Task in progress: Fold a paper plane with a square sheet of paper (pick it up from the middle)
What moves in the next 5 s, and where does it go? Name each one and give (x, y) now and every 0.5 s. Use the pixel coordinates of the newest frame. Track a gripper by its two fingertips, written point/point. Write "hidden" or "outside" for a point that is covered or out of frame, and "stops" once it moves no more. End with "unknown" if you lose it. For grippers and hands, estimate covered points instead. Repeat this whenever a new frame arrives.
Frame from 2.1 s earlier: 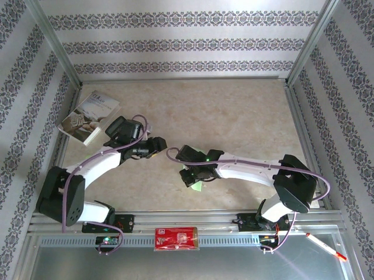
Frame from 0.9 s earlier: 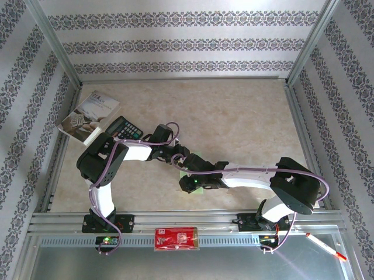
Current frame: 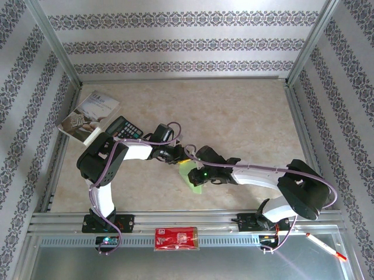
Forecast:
robot's right gripper: (190, 178)/(190, 178) (193, 176)/(194, 176) (194, 175)/(195, 175) (196, 174)/(196, 174) (196, 175)/(197, 175) (196, 174)/(196, 174) stops

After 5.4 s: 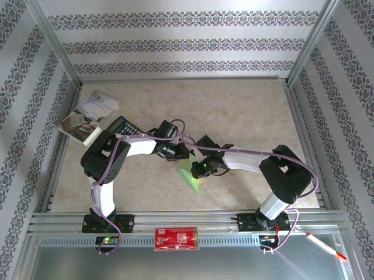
robot's left gripper: (188, 158)/(189, 158) (187, 158)/(190, 157) (183, 164)/(183, 164) (188, 171)/(188, 171) (187, 173)/(187, 173) (184, 176)/(184, 176) (185, 176)/(186, 175) (183, 176)/(184, 176) (186, 174)/(188, 173) (181, 173)/(182, 173) (183, 178)/(185, 178)

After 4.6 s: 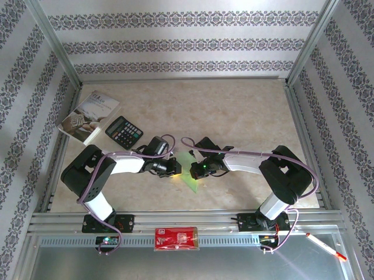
robot's left gripper: (180, 173)/(182, 173) (184, 178)/(186, 178) (185, 178)/(186, 178) (186, 179)/(187, 179) (187, 183)/(188, 183) (187, 184)/(188, 183) (185, 181)/(187, 181) (186, 183)/(187, 183) (187, 184)/(188, 184) (188, 185)/(190, 185) (190, 187)/(191, 186)

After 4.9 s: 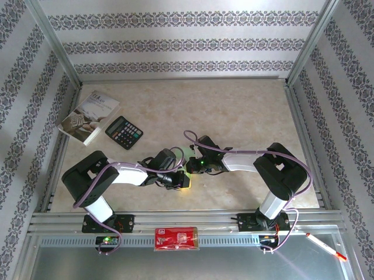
robot's left gripper: (189, 187)/(190, 186) (190, 187)/(191, 187) (190, 189)/(191, 189) (181, 172)/(182, 172) (182, 169)/(183, 169) (180, 170)/(181, 170) (181, 165)/(183, 165) (180, 166)/(181, 166) stops
robot's right gripper: (188, 170)/(188, 170) (188, 170)/(188, 170) (188, 170)/(188, 170) (188, 170)/(188, 170) (188, 170)/(188, 170) (188, 170)/(188, 170) (188, 170)/(188, 170) (188, 170)/(189, 170) (191, 166)/(194, 166) (178, 177)/(178, 177) (179, 179)/(179, 179)

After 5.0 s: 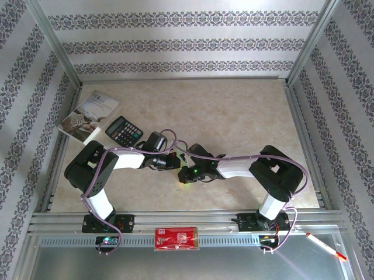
robot's left gripper: (180, 166)/(180, 166) (181, 167)/(181, 167) (181, 167)/(181, 167) (180, 167)/(181, 167) (181, 174)/(182, 174) (178, 168)/(178, 168) (173, 160)/(173, 160) (177, 160)/(179, 160) (174, 164)/(179, 163) (175, 168)/(182, 167) (173, 167)/(180, 166)
robot's right gripper: (179, 180)/(179, 180) (185, 188)/(185, 188) (180, 184)/(180, 184) (183, 185)/(183, 185) (183, 185)/(183, 185) (184, 185)/(184, 185) (186, 185)/(186, 185) (195, 177)/(196, 177) (195, 174)/(195, 174) (194, 173)/(194, 173) (195, 168)/(195, 168)

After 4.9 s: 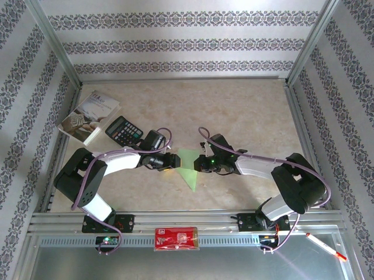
light green folded paper: (189, 167) (188, 167) (188, 167) (188, 167) (188, 166) (188, 166) (188, 166) (188, 167) (184, 166) (180, 165) (177, 164)
robot's left gripper: (173, 167)/(180, 166) (173, 169)/(180, 168) (175, 170)/(182, 168) (175, 168)/(182, 166) (174, 166)/(181, 165) (174, 167)/(181, 165) (176, 166)/(183, 164) (176, 167)/(180, 166) (177, 166)/(177, 166) (172, 164)/(172, 164) (170, 161)/(170, 161)
robot's right gripper: (194, 167)/(195, 167) (196, 170)/(196, 170) (195, 170)/(195, 170) (195, 170)/(195, 170) (195, 170)/(195, 170) (195, 170)/(195, 170) (195, 170)/(195, 170) (195, 170)/(195, 170) (195, 169)/(195, 169) (187, 164)/(192, 162) (178, 178)/(186, 174)

